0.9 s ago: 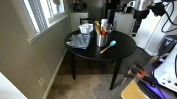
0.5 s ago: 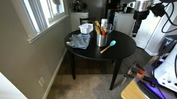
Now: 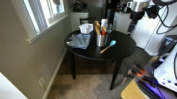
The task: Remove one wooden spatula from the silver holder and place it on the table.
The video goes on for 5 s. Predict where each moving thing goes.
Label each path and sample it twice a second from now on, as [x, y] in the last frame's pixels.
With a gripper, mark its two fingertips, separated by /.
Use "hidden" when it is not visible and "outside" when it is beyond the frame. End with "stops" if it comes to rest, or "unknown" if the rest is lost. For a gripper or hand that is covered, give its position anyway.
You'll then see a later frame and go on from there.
light wooden spatula: [102, 35] [102, 35] [102, 35] [102, 35] [102, 35] [102, 35] [102, 35] [101, 35] [102, 35] [103, 35] [106, 32]
gripper: [132, 30]/[128, 35] [126, 28]/[120, 32] [122, 29]/[116, 31] [116, 27]/[110, 29] [109, 30]/[103, 32] [110, 27]/[105, 29] [113, 25]/[107, 28] [110, 27]/[105, 29] [109, 26]/[103, 29] [108, 27]/[105, 29] [108, 26]/[108, 26]

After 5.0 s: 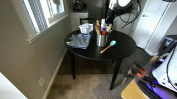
light wooden spatula: [106, 32] [110, 27] [110, 24] [112, 21] [116, 20] [119, 27] [119, 31] [118, 32] [116, 33] [114, 34] [113, 40]
gripper: [108, 26]/[108, 26] [112, 20]/[112, 20] [113, 16]/[113, 17] [114, 13]/[113, 13] [118, 12]/[117, 12] [121, 19]/[121, 20] [122, 24]/[122, 25] [121, 26]/[121, 26] [118, 28]/[118, 28] [116, 30]/[116, 30] [117, 31]/[113, 32]

